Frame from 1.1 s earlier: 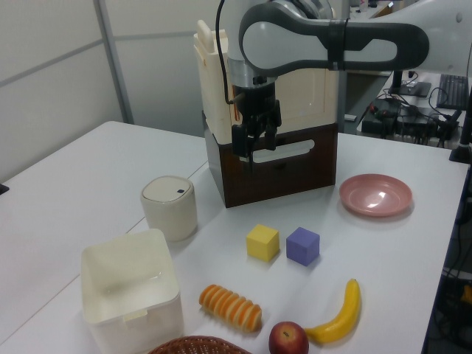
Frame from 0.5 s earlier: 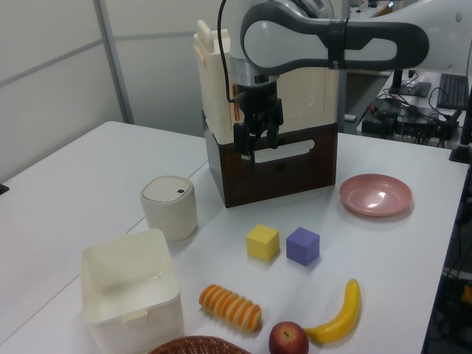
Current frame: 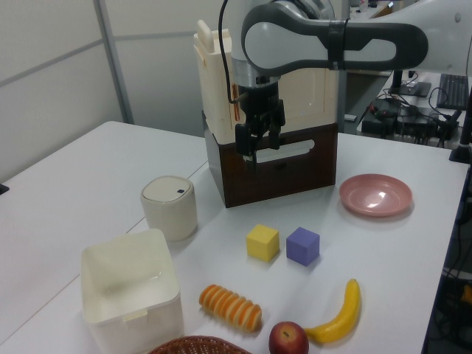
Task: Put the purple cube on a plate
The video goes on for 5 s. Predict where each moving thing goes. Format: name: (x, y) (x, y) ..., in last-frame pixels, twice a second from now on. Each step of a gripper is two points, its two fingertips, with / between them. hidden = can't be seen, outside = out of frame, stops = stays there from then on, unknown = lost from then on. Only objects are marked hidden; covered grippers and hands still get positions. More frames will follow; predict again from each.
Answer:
purple cube: (303, 246) (303, 246) (303, 246) (303, 246) (303, 246) (303, 246) (303, 246) (303, 243) (316, 217) (340, 195) (356, 193)
gripper: (274, 149)/(253, 168) (277, 158)/(257, 178) (290, 173)/(272, 192) (309, 185)/(291, 204) (324, 201)/(308, 221) (326, 214)/(311, 236) (315, 233)/(300, 254) (307, 238)/(298, 251) (322, 212)/(314, 225) (344, 190)/(337, 201) (372, 180)/(368, 191)

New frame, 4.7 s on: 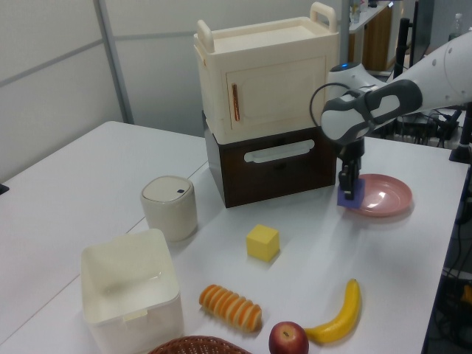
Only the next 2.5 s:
purple cube: (351, 193) (361, 193) (368, 192) stops
gripper: (356, 187)/(351, 198) (377, 177)/(373, 187) (373, 169)/(367, 186) (350, 161)/(340, 178) (302, 172)/(286, 191) (283, 163)/(264, 184)

